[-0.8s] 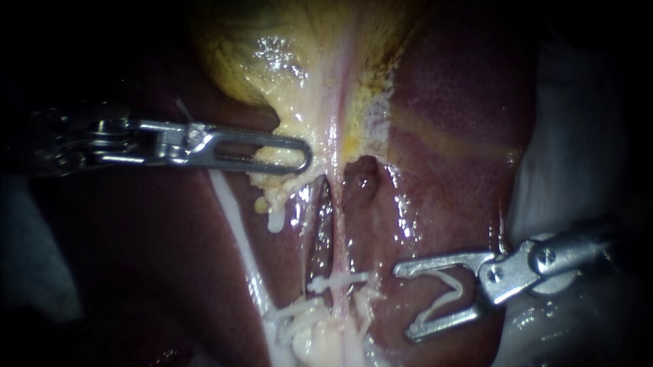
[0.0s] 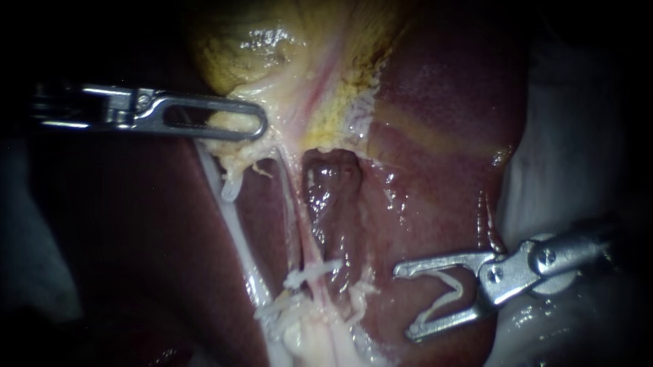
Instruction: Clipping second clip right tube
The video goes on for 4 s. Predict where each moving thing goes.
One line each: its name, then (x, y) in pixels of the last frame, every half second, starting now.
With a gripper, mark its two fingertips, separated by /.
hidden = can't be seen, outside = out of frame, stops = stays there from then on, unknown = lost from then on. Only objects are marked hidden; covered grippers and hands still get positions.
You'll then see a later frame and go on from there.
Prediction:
white surgical clip: (435, 298) (432, 297) (415, 278) (394, 257) (364, 256) (335, 256) (319, 258) (311, 261) (304, 264)
right gripper: (395, 270)/(408, 334) (392, 269)/(405, 332) (377, 251)/(385, 313) (357, 233)/(360, 290) (332, 235)/(327, 289) (307, 236)/(295, 288) (291, 243)/(277, 285) (281, 253)/(271, 280) (271, 264)/(264, 276)

